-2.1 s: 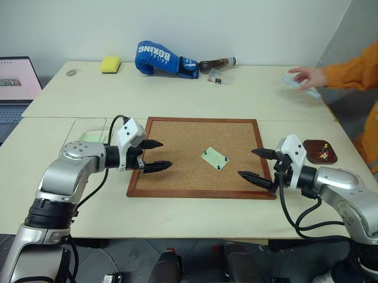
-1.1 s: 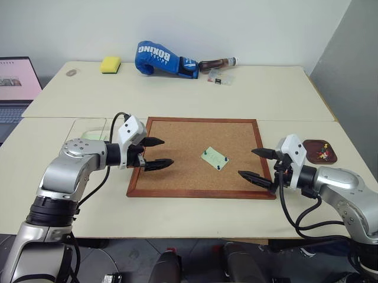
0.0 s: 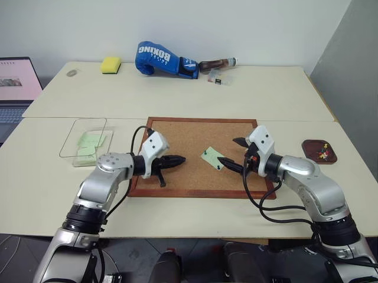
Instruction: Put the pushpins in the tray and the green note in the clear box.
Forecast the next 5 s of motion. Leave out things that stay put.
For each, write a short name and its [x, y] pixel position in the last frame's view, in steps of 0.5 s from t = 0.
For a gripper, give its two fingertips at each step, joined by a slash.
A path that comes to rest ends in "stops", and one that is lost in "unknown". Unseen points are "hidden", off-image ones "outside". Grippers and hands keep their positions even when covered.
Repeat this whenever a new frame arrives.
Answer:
left gripper: [185, 158]/[185, 160] [188, 166]/[188, 167] stops
right gripper: [233, 140]/[217, 157] [227, 142]/[212, 160] [221, 144]/[207, 162] [214, 146]/[202, 161] [206, 147]/[198, 155] [203, 146]/[201, 148] [204, 145]/[200, 150] [203, 147]/[199, 153] [202, 150]/[200, 151] [202, 148]/[202, 149] [207, 139]/[206, 140]

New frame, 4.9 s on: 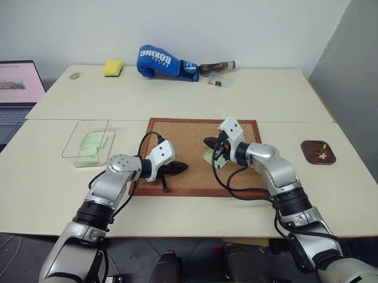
right gripper: [204, 139]/[203, 141] [243, 141]/[241, 142] [287, 143]/[285, 145] [322, 145]/[320, 147] [307, 143]/[299, 150] [292, 141]/[278, 153] [261, 143]/[246, 159] [241, 147]/[225, 160] [234, 148]/[221, 159] [225, 153]/[221, 157] [225, 152]/[223, 154]

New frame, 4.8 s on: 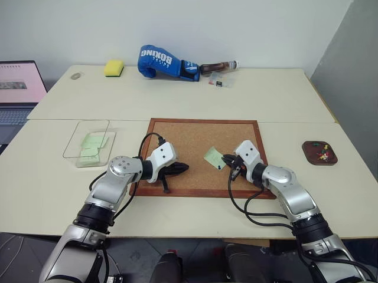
right gripper: [223, 155]/[221, 157] [227, 146]/[226, 149] [261, 146]/[259, 148] [295, 145]/[293, 147] [322, 145]/[320, 147] [325, 145]/[316, 149] [332, 141]/[313, 149] [310, 141]/[291, 152] [263, 149]/[250, 162] [216, 158]/[209, 171] [215, 157]/[210, 163]

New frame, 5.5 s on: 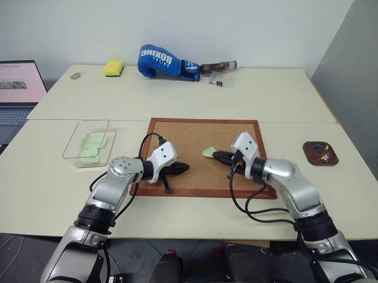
green paper note: [213, 153] [213, 145] [212, 144] [210, 144] [209, 143] [221, 137] [234, 131] [234, 128] [231, 130] [226, 134] [224, 137]
left gripper: [189, 166]/[189, 167] [194, 168]/[196, 171] [201, 153]/[203, 155] [209, 133]/[211, 134] [216, 119]/[218, 118] [218, 122]/[220, 122] [220, 126]/[222, 126] [216, 133]/[223, 138] [216, 131]/[224, 141] [224, 133]/[230, 138] [228, 133]/[231, 134]
right gripper: [213, 153]/[212, 155] [215, 141]/[214, 142] [215, 136]/[214, 138] [214, 132]/[212, 135] [213, 129]/[211, 131] [221, 121]/[219, 123] [228, 113]/[226, 115] [233, 108]/[231, 110] [230, 108]/[229, 110] [225, 111]/[223, 114] [223, 114]/[221, 116]

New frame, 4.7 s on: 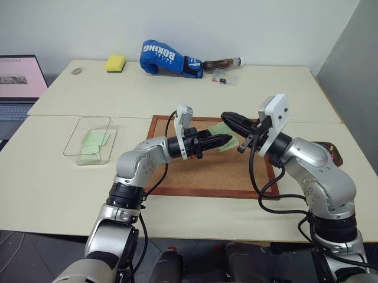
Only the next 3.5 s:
green paper note: [224, 136] [224, 137] [224, 149] [250, 154] [260, 161] [255, 162] [221, 140] [125, 115]
left gripper: [228, 135]/[232, 137] [227, 131]/[230, 132] [226, 144]/[229, 146] [254, 150]/[256, 152] [266, 157]/[268, 158] [261, 158]/[263, 160] [224, 136]/[225, 137] [122, 109]/[124, 109]
right gripper: [223, 113]/[221, 116] [223, 114]/[221, 116] [246, 116]/[245, 118] [295, 132]/[293, 134] [323, 141]/[320, 143] [323, 144]/[317, 147] [295, 124]/[276, 135] [238, 116]/[220, 134]

